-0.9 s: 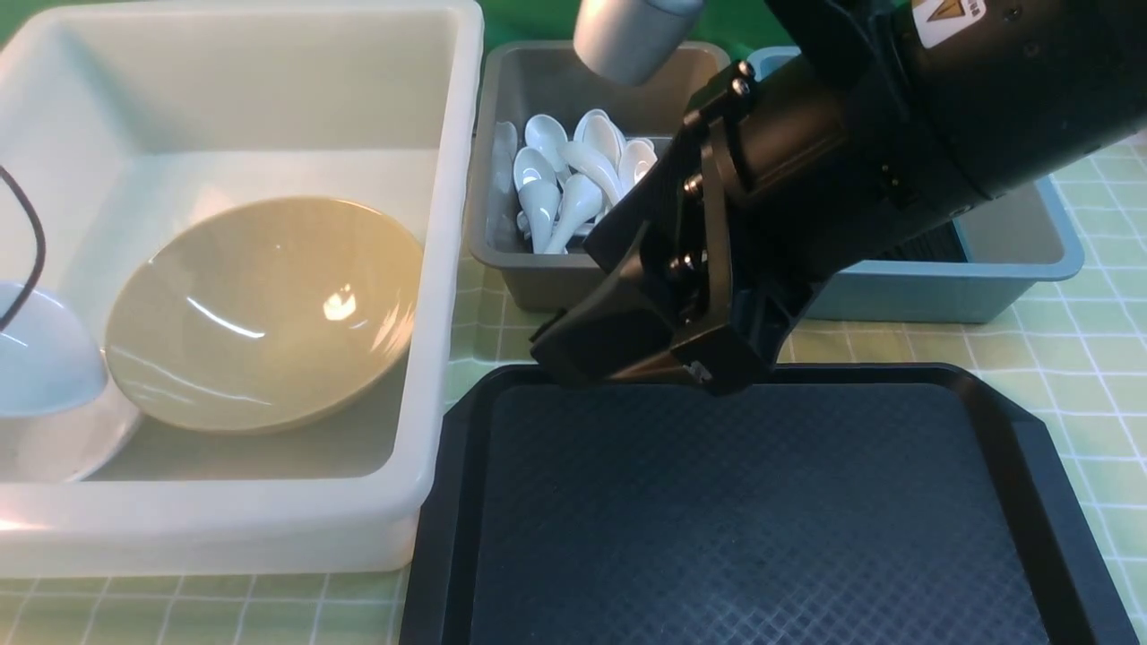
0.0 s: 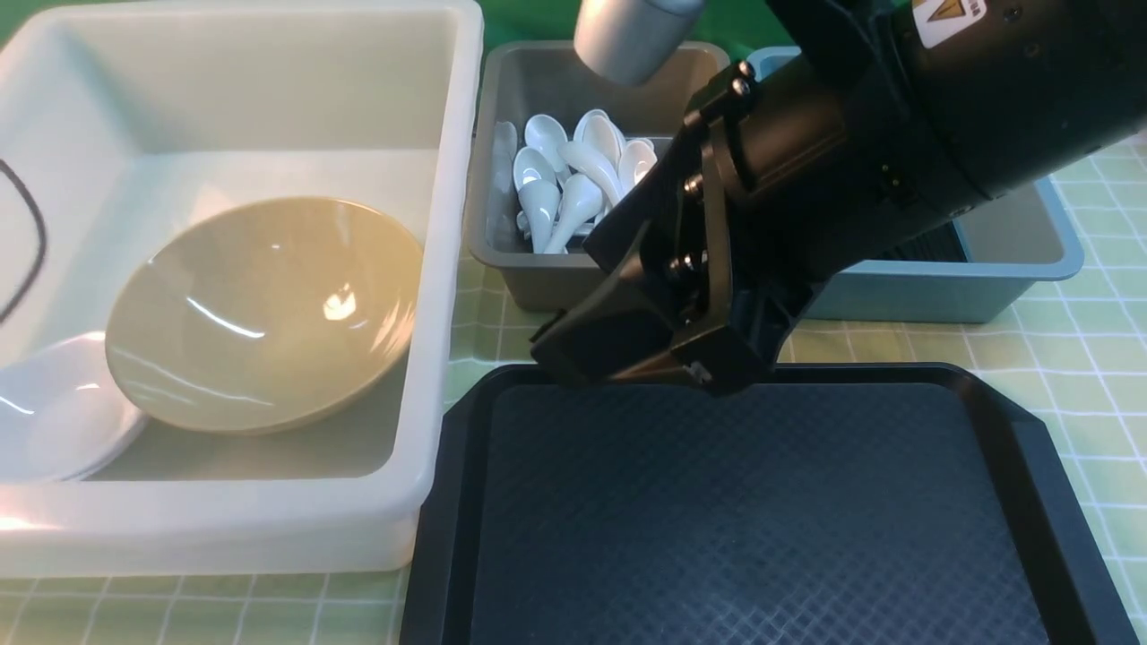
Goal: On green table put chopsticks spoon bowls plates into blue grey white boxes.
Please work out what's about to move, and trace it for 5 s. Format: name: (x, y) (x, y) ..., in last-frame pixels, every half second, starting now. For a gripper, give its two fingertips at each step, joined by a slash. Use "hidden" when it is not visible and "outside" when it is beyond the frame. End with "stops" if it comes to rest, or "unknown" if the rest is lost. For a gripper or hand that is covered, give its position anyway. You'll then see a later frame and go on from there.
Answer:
robot's left gripper: outside (134, 145)/(216, 142) (253, 339)/(253, 339) (168, 643)/(168, 643) outside (83, 513)/(83, 513) (86, 587)/(86, 587) (70, 585)/(70, 585) stops
robot's right gripper: (532, 281)/(591, 204) (727, 207)/(754, 185) (937, 266)/(940, 263) (1113, 500)/(1117, 497) (1081, 571)/(1087, 566) (1078, 578)/(1084, 572) (1077, 581)/(1083, 576) (1076, 582)/(1083, 576) (1123, 556)/(1131, 551) outside outside

